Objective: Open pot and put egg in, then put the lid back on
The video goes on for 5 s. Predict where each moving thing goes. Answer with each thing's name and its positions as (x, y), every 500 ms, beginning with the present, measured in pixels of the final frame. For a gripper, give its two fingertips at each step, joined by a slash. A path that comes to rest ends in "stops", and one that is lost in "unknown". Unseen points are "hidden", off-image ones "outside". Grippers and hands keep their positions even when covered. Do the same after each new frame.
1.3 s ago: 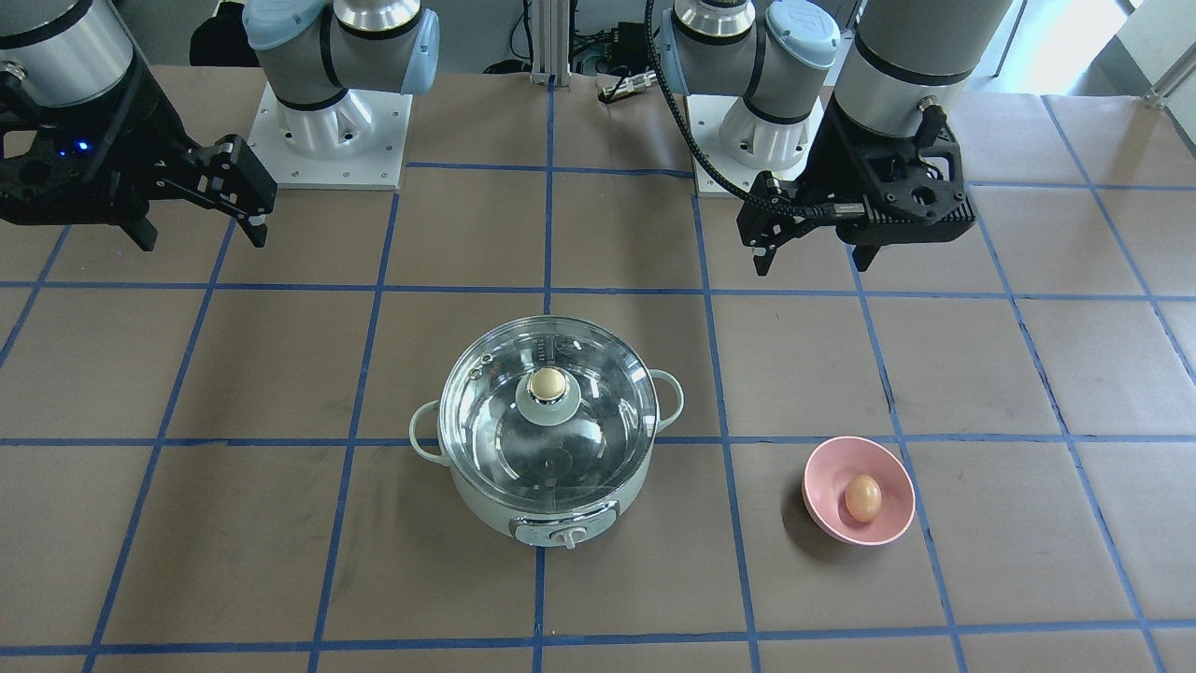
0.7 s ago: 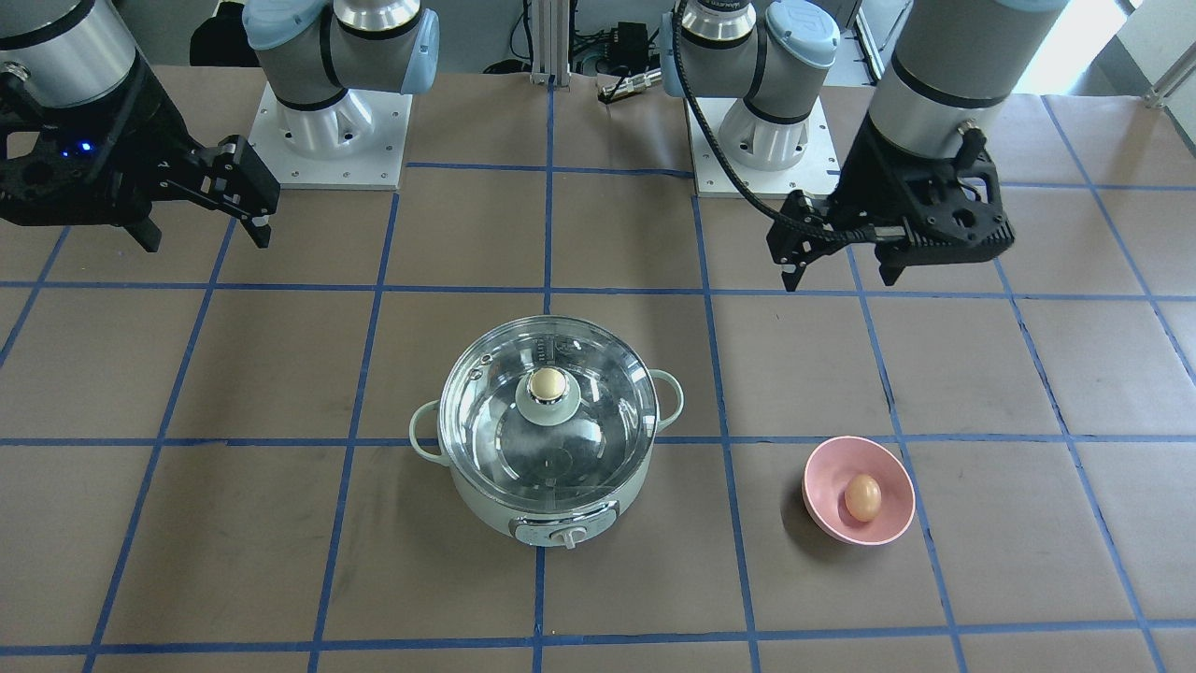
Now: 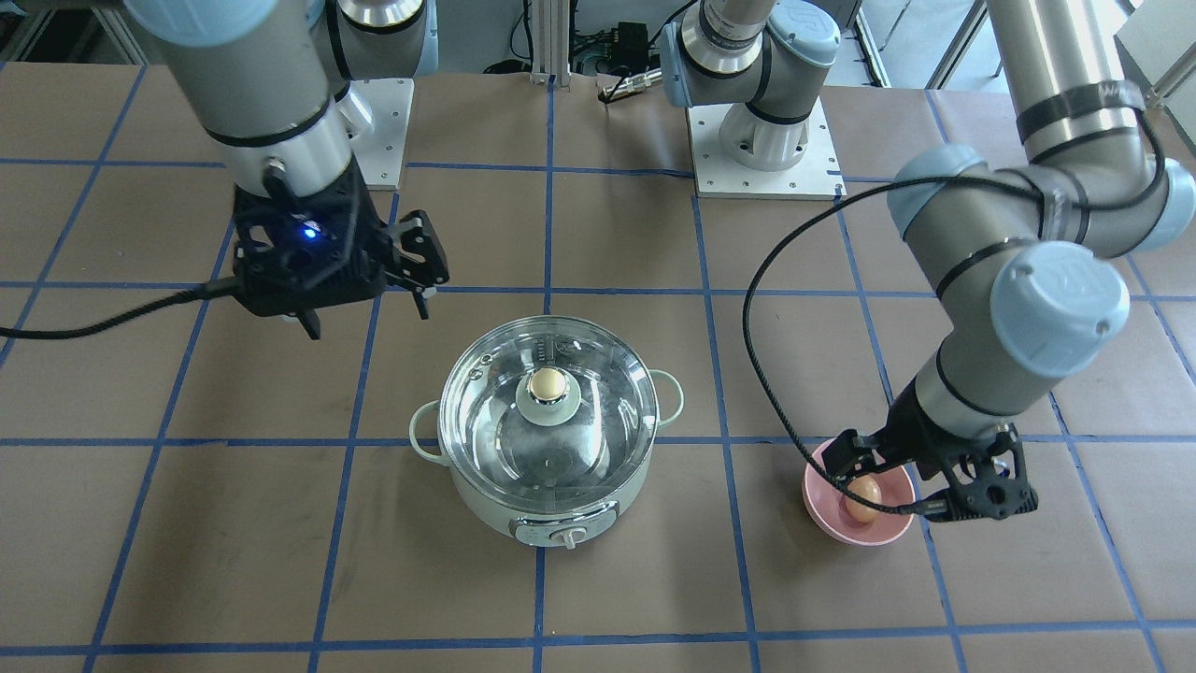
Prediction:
glass pot lid with knob: (548, 406) (548, 406) (548, 406) (548, 406) (548, 406) (544, 403) (512, 382) (480, 361) (429, 342) (294, 328) (202, 317)
robot's left gripper: (915, 475)/(839, 484) (902, 520)/(828, 523) (929, 493)/(858, 495) (912, 482)/(845, 485) (902, 487)/(834, 484) (898, 491)/(831, 488) (891, 492)/(825, 490) (885, 492)/(824, 493) (874, 494)/(826, 494) (866, 495)/(833, 495) (877, 492)/(842, 492)
robot's right gripper: (426, 315)/(327, 333) (543, 359)/(455, 384) (581, 373)/(501, 398) (582, 381)/(505, 405) (592, 381)/(518, 406) (582, 377)/(520, 398) (575, 378)/(535, 392) (561, 345)/(518, 359) (454, 300)/(403, 309) (317, 291)/(260, 299) (196, 273)/(136, 278)

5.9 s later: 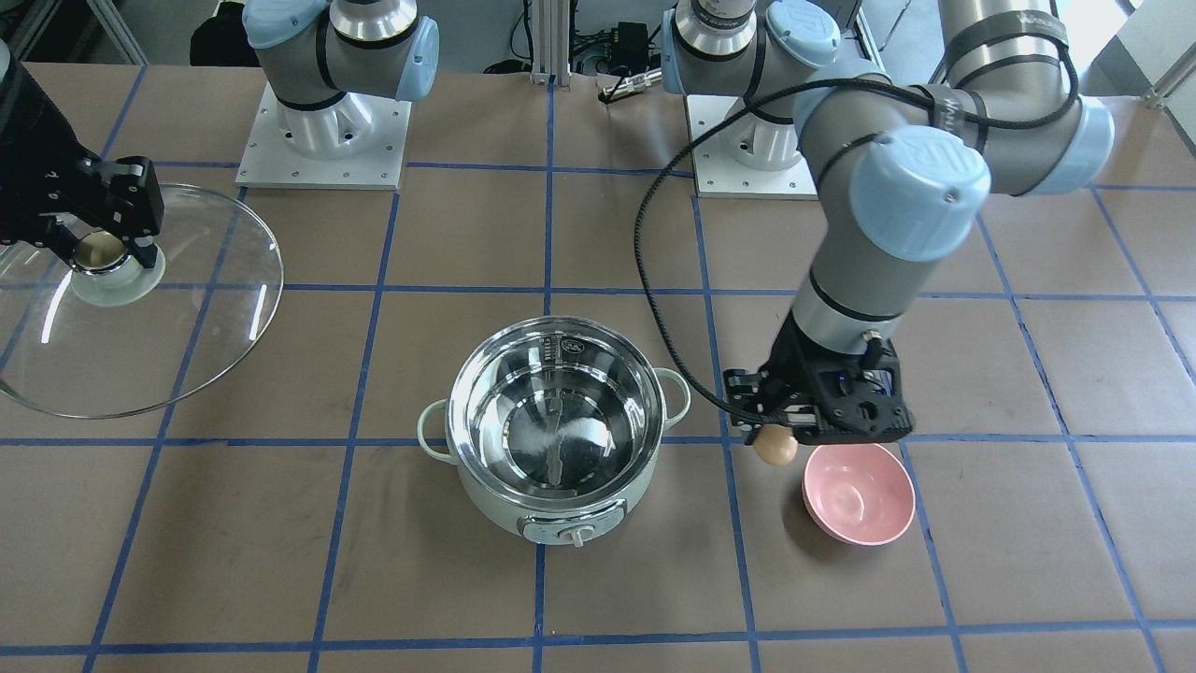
glass pot lid with knob: (129, 299) (130, 298) (131, 297) (135, 295) (176, 297) (217, 299) (345, 330) (454, 362) (546, 393) (554, 397) (556, 399)
brown egg: (775, 443) (706, 445) (637, 447) (572, 448) (577, 440) stops
robot's left gripper: (793, 437)/(751, 438) (642, 405)/(601, 404) (594, 420)/(556, 418) (590, 425)/(553, 423) (609, 406)/(532, 402) (674, 345)/(590, 345) (815, 290)/(728, 298) (835, 228)/(750, 236) (833, 220)/(746, 221) stops
robot's right gripper: (149, 261)/(88, 264) (152, 260)/(92, 264) (153, 258)/(93, 262) (154, 257)/(93, 261) (157, 256)/(96, 260) (227, 257)/(168, 265) (360, 284)/(306, 300) (497, 325)/(453, 346) (561, 350)/(523, 374) (574, 361)/(537, 386) (571, 360)/(535, 384)

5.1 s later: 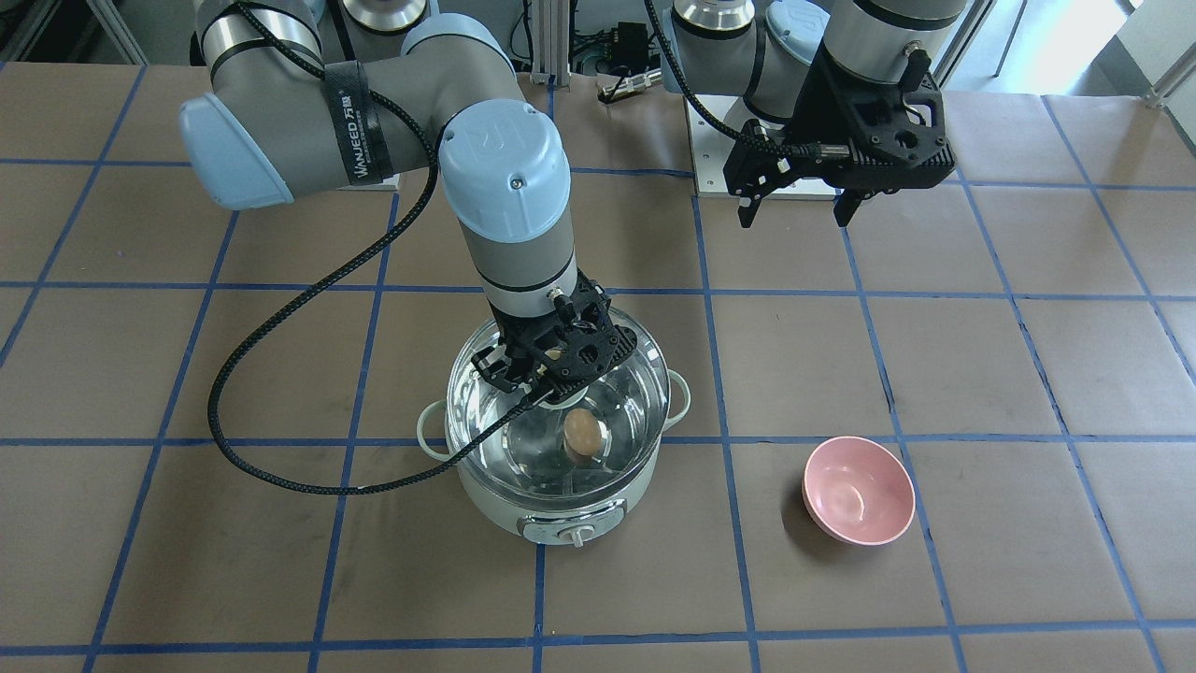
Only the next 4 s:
robot's right gripper: (571, 360)/(535, 384) (570, 363)/(534, 387) (570, 368)/(534, 391) (573, 366)/(535, 391) (579, 337)/(511, 381) (463, 298)/(374, 333) (271, 257)/(164, 267) (215, 233)/(104, 230) (214, 232)/(104, 229)

